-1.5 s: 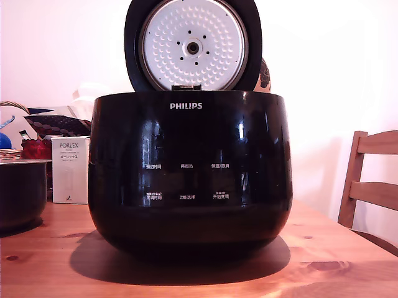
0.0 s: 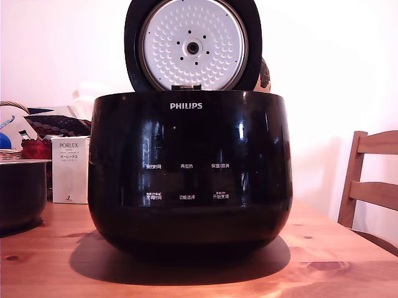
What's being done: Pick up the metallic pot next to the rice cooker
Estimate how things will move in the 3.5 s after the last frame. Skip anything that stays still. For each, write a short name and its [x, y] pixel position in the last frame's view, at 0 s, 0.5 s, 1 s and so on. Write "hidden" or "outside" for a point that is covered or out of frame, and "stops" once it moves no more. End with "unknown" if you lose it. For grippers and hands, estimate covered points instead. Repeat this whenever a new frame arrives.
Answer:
dark metallic pot: [17, 195] [17, 195] [17, 195] [17, 195] [16, 194] [11, 180] [16, 128] [20, 87]

